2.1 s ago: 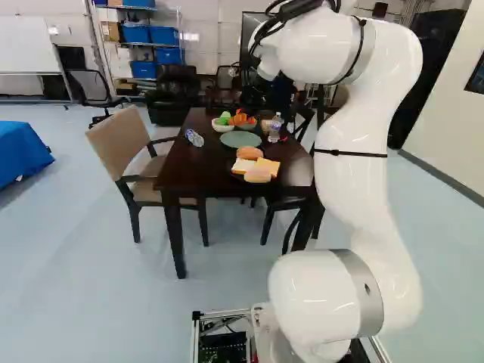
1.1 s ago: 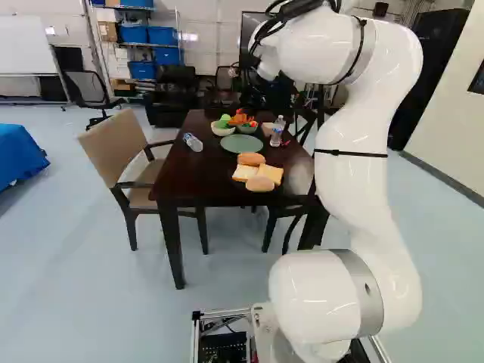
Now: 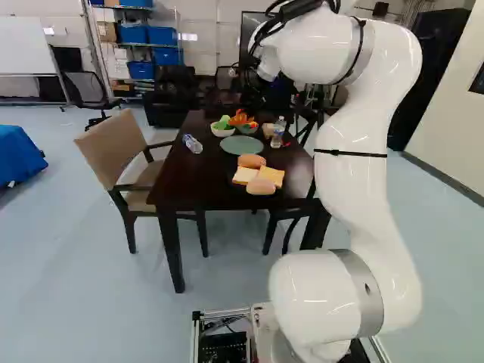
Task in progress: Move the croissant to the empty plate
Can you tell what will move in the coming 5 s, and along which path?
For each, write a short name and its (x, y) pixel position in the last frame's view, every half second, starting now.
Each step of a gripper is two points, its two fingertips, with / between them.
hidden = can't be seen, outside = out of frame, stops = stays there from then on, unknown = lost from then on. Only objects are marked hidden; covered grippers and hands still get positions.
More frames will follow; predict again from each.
golden-brown croissant: (240, 119) (240, 125) (241, 131) (243, 138) (243, 141) (243, 144) stops
robot's right gripper: (239, 118)/(245, 124) (240, 123)/(246, 130) (243, 129)/(249, 135) (242, 136)/(248, 141) (242, 139)/(248, 145) (238, 133)/(253, 147) (238, 127)/(255, 143) (239, 120)/(256, 137) (239, 113)/(256, 130) (240, 105)/(257, 123) (240, 104)/(257, 122)

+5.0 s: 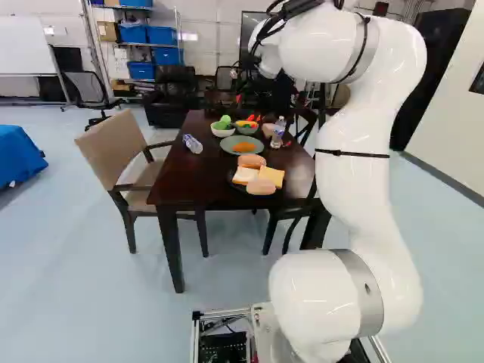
robot's right gripper: (240, 104)/(257, 122) (240, 105)/(258, 124) (241, 107)/(260, 126) (242, 109)/(262, 129) (243, 111)/(264, 132) (245, 114)/(266, 135) (245, 117)/(267, 139) stops

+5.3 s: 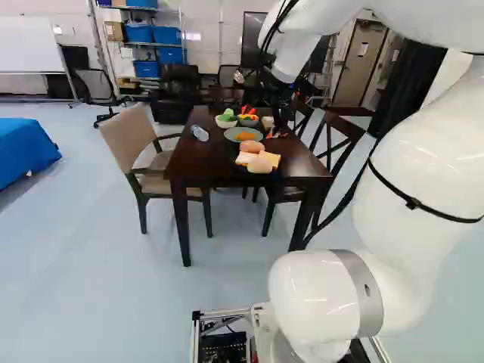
golden-brown croissant: (245, 136) (245, 132) (244, 129) (244, 125) stops
robot's right gripper: (245, 117)/(268, 140) (245, 117)/(268, 140) (245, 117)/(268, 140) (245, 117)/(268, 140) (245, 117)/(268, 140) (246, 119)/(268, 141) (247, 123)/(270, 144) (249, 129)/(273, 149) (251, 137)/(277, 154) (252, 146)/(281, 158) (252, 154)/(282, 161)

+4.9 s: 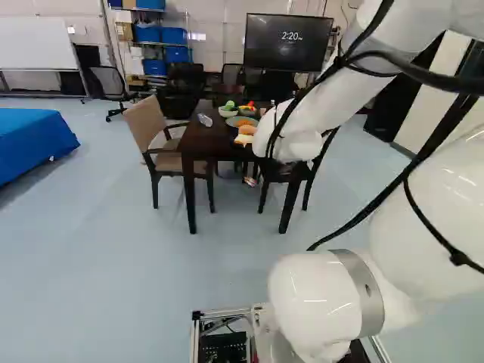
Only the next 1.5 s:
robot's right gripper: (252, 152)/(282, 161) (251, 159)/(283, 163) (251, 163)/(283, 165) (250, 166)/(282, 166)

